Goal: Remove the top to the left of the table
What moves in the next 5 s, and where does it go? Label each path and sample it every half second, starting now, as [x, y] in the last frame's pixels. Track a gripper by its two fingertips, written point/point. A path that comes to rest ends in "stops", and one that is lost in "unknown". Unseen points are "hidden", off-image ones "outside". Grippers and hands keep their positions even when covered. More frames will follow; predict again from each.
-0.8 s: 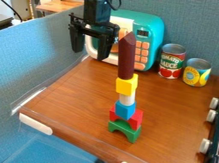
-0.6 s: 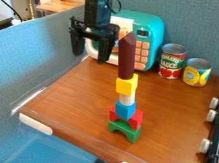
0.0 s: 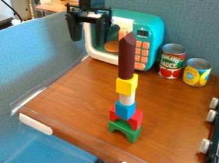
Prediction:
maroon pointed cylinder block: [127, 56] [127, 56] [127, 56] [127, 56] [127, 56] [127, 56] [127, 56] [123, 53] [108, 43] [94, 33] [73, 52]
black robot gripper: [77, 40]/[101, 45] [85, 15]/[111, 17] outside outside outside [109, 34]/[135, 43] [108, 42]/[134, 52] [112, 47]/[129, 53] [98, 38]/[115, 43] [84, 29]/[100, 33] [64, 48]/[78, 51]

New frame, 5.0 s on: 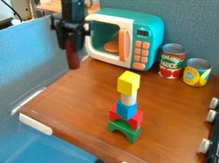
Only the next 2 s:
maroon pointed cylinder block: [73, 52] [73, 70] [76, 83] [75, 83] [75, 82]
black robot gripper: [64, 48]/[78, 51] [65, 67]/[77, 70] [68, 80]/[81, 83] [67, 76]/[84, 79] [66, 73]/[86, 77]

